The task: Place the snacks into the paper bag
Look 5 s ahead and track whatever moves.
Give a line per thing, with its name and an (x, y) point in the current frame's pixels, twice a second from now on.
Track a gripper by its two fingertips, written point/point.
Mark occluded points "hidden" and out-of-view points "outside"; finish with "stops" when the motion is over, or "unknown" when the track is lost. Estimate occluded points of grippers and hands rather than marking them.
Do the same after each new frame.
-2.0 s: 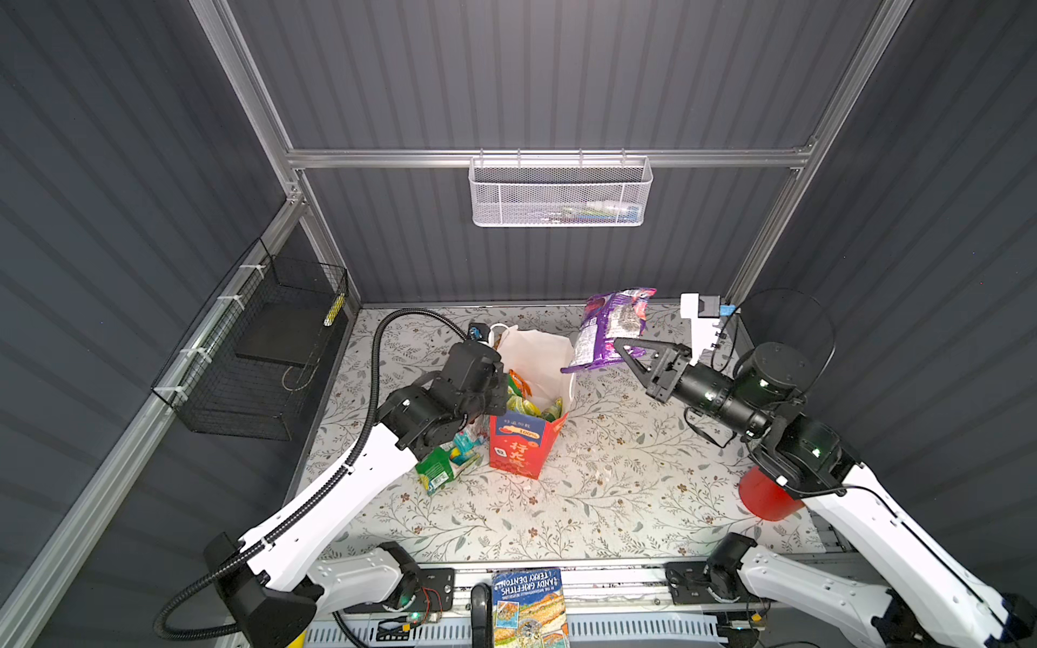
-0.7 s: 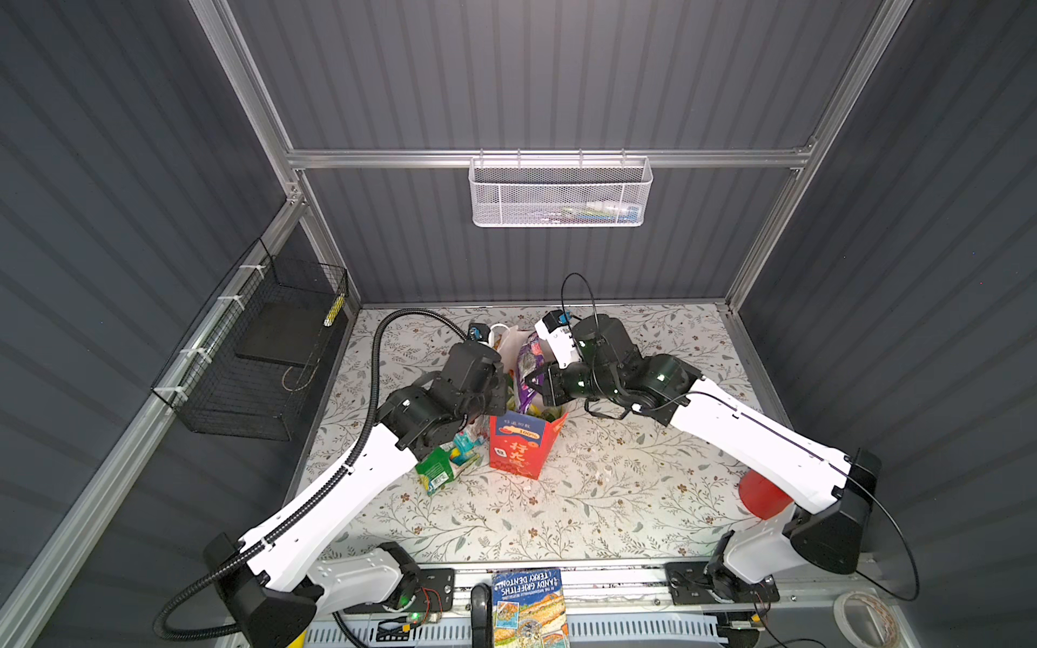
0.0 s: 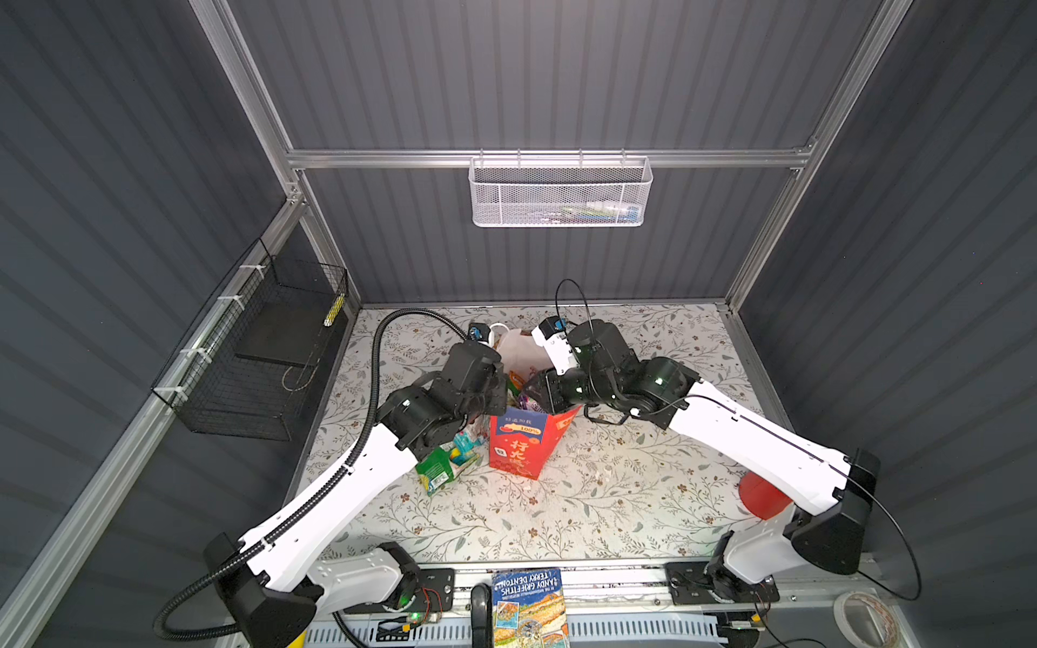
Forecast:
red paper bag: (531, 403) (531, 403) (533, 403) (542, 406) (571, 391) (590, 399) (593, 403) (598, 403) (598, 408) (603, 407) (608, 399)
purple snack packet: (527, 399) (527, 399) (531, 399) (538, 393) (569, 378) (590, 391) (594, 396) (595, 397) (595, 402) (595, 400) (601, 394)
robot's left gripper: (493, 379)/(494, 379) (492, 378)/(493, 379) (493, 378)/(493, 379) (493, 379)/(494, 380) (545, 356)/(546, 356) (562, 372)/(563, 372) (566, 373)/(567, 373) (570, 381)/(571, 381) (568, 385)/(568, 385) (570, 377)/(575, 376) (529, 368)/(573, 372)
robot's right gripper: (522, 390)/(530, 387) (526, 381)/(551, 370) (568, 374)/(603, 367) (541, 339)/(542, 338) (602, 323)/(602, 323) (620, 362)/(620, 362) (640, 354)/(671, 358) (630, 396)/(668, 401) (649, 397)/(649, 398) (641, 371)/(642, 371) (639, 362)/(639, 362)

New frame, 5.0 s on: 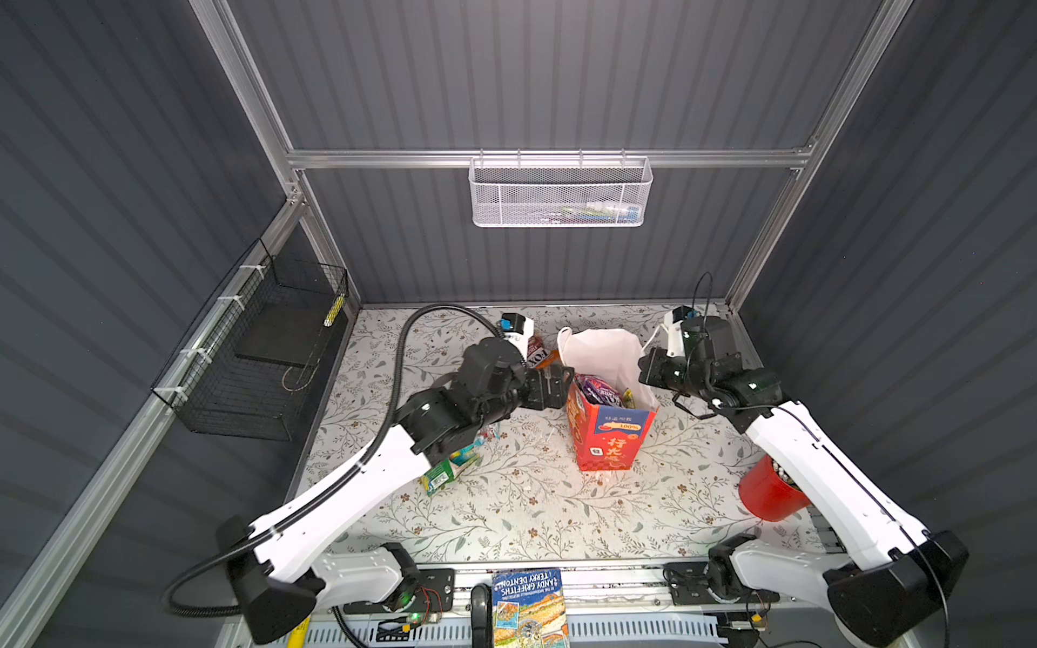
teal snack packet: (472, 428) (472, 428) (472, 428) (473, 426) (476, 423) (480, 420) (474, 415) (481, 364) (560, 348) (630, 359) (628, 369)
robot's left gripper: (529, 368)/(573, 372) (443, 432)/(488, 422) (451, 443)/(478, 425) (449, 444)/(476, 426) (460, 441)/(475, 429) (463, 442)/(474, 433) (471, 425)/(471, 424) (466, 360)/(467, 360) (518, 308)/(519, 307) (630, 353)/(631, 353) (631, 366)/(632, 366)

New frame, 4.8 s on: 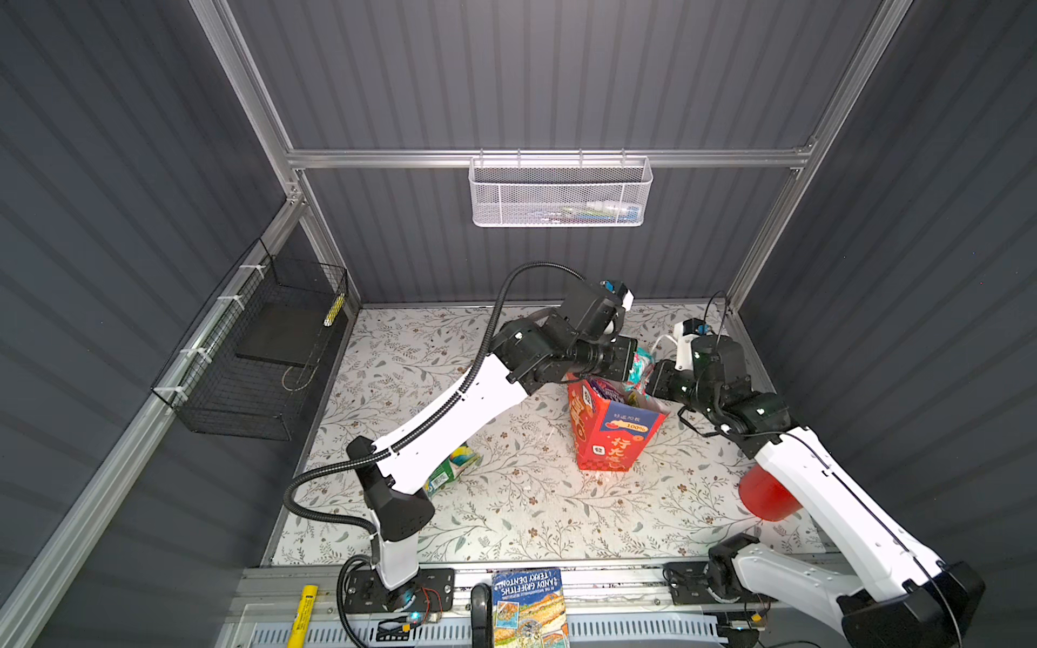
teal snack packet: (632, 363) (623, 378) (614, 386) (610, 385) stops
robot's left gripper: (632, 358)/(633, 358) (622, 375)/(623, 375) (619, 378)/(620, 378) (593, 370)/(628, 376) (594, 344)/(640, 349) (526, 351)/(574, 358) (443, 449)/(486, 436) (416, 492)/(448, 460) (422, 488)/(452, 459) (425, 483)/(450, 459) (435, 473)/(444, 463)

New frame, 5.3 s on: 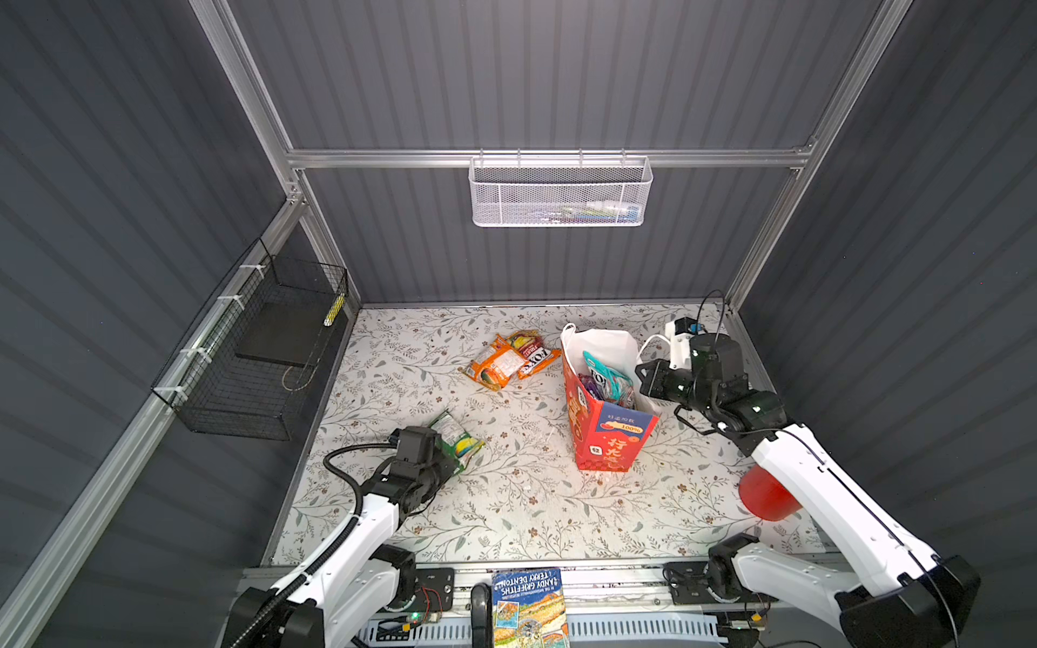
green snack packet: (449, 444) (475, 433) (521, 367) (614, 348) (615, 348) (616, 358) (620, 386) (621, 393) (621, 394) hidden hidden
robot's left gripper: (446, 467)/(449, 464) (471, 444)/(473, 442) (504, 382)/(506, 381) (604, 367)/(607, 367) (621, 364)/(625, 365) (610, 374)/(613, 376) (612, 391)/(615, 393) (613, 397)/(617, 400) (604, 391)/(607, 394) (623, 390)/(626, 393) (606, 394)/(614, 400)

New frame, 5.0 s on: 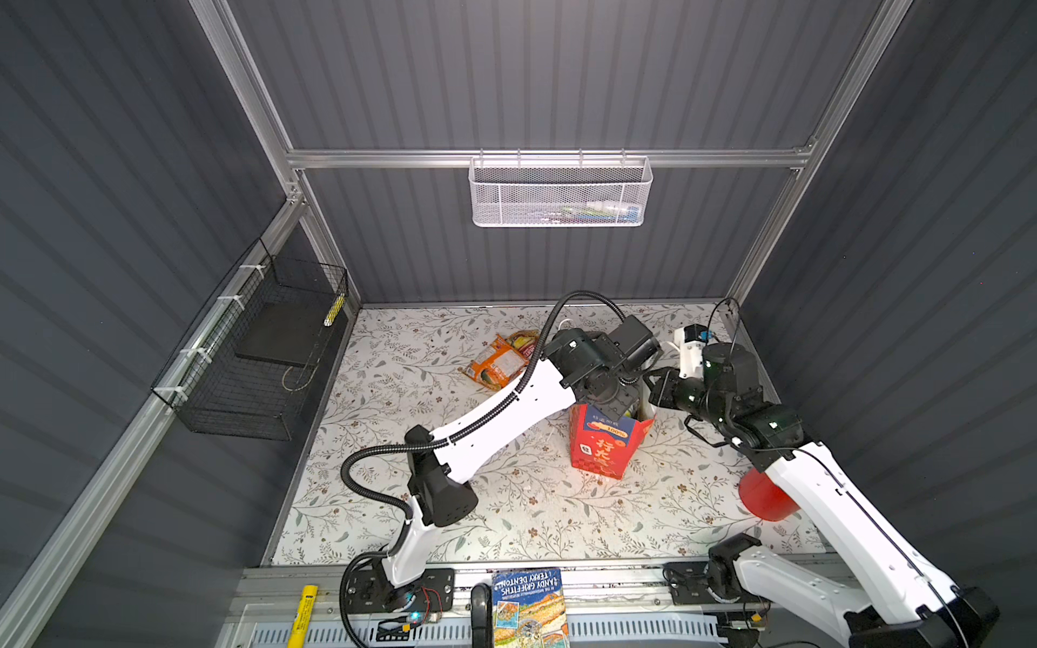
robot's left gripper: (606, 394)/(614, 400) (554, 337)/(605, 360) (555, 346)/(571, 351) (594, 344)/(594, 345) (552, 347)/(600, 361) (476, 369)/(526, 374) (470, 397)/(503, 378) (487, 395)/(503, 376) (490, 389)/(498, 375) (495, 380)/(495, 379) (489, 362)/(490, 361)

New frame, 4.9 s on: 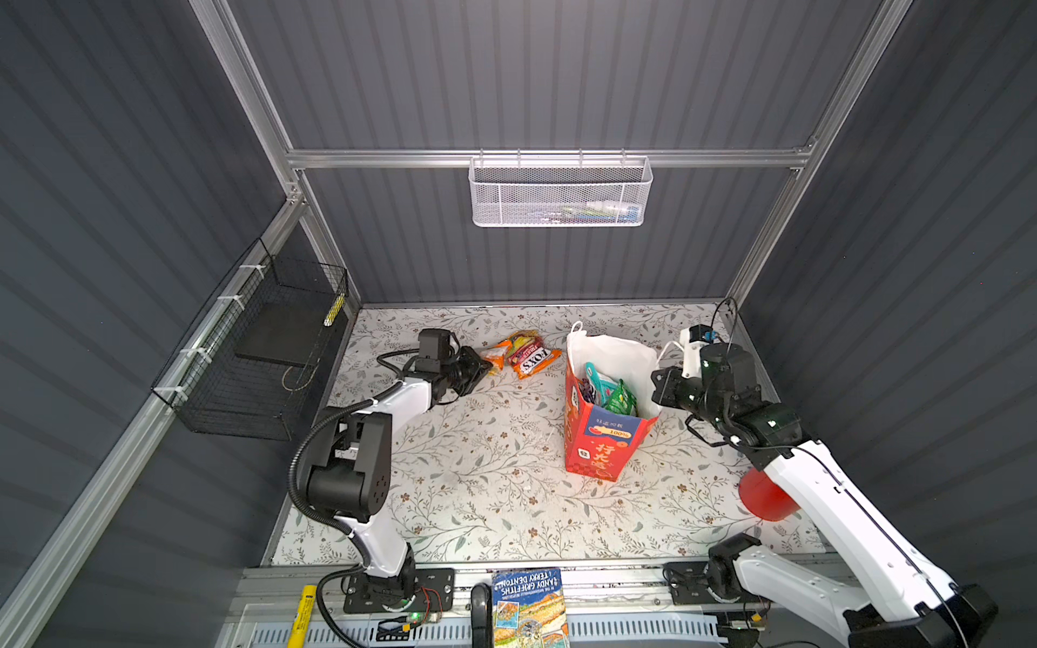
orange snack packet: (497, 355) (491, 352) (494, 353) (517, 346) (594, 340) (631, 356) (651, 369) (650, 379) (638, 386) stops
robot's left gripper: (490, 366)/(491, 365) (481, 359)/(482, 357) (483, 367)/(484, 367) (493, 347)/(495, 346) (607, 358)/(609, 358) (637, 367)/(639, 368) (616, 369)/(618, 369) (636, 376)/(638, 376) (614, 384)/(629, 390) (611, 343)/(629, 349) (618, 371)/(627, 376)

